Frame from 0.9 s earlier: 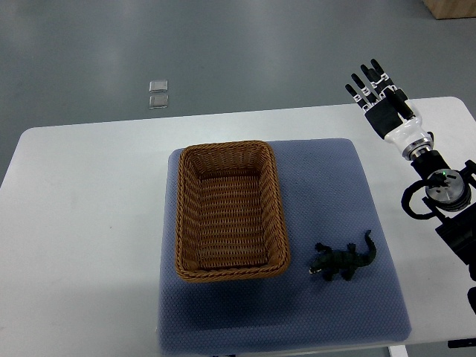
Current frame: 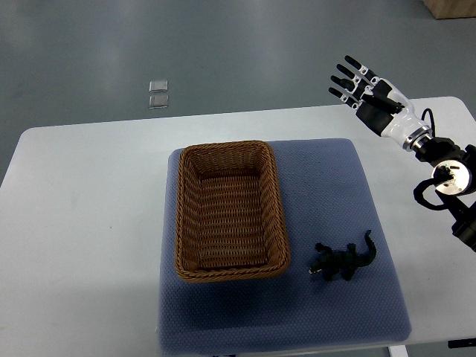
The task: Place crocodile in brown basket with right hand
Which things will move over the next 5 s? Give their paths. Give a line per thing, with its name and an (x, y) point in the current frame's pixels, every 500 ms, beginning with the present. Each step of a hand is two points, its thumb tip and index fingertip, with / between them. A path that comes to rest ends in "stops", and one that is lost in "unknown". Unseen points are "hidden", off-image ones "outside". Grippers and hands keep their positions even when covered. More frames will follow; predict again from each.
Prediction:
dark toy crocodile: (344, 260) (344, 260) (344, 260) (344, 260) (344, 260) (344, 260) (344, 260) (344, 261) (344, 255) (349, 236) (355, 212)
black and white robot hand: (367, 97)/(346, 57) (369, 140)/(341, 97) (367, 186)/(331, 142) (370, 239)/(326, 197) (378, 261)/(336, 219) (368, 275)/(328, 231) (354, 280)/(316, 241) (351, 274)/(318, 251) (350, 266)/(322, 249) (356, 244)/(328, 230) (364, 218)/(335, 204)

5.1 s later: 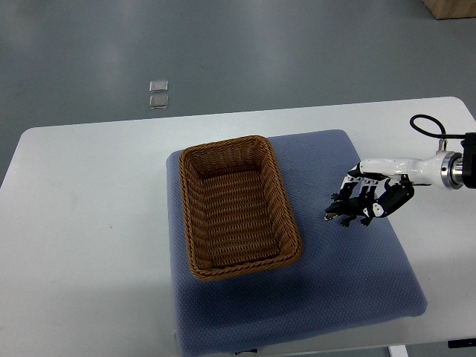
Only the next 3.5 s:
dark toy crocodile: (356, 207) (340, 188) (321, 165) (268, 153) (238, 172) (237, 183) (237, 194) (237, 203)
black and white robot hand: (365, 213)/(336, 199) (350, 194)/(320, 180) (332, 169)/(301, 156) (276, 157)/(251, 145) (245, 177)/(223, 164) (243, 159)/(225, 133) (241, 140)/(228, 102) (239, 126)/(231, 77)

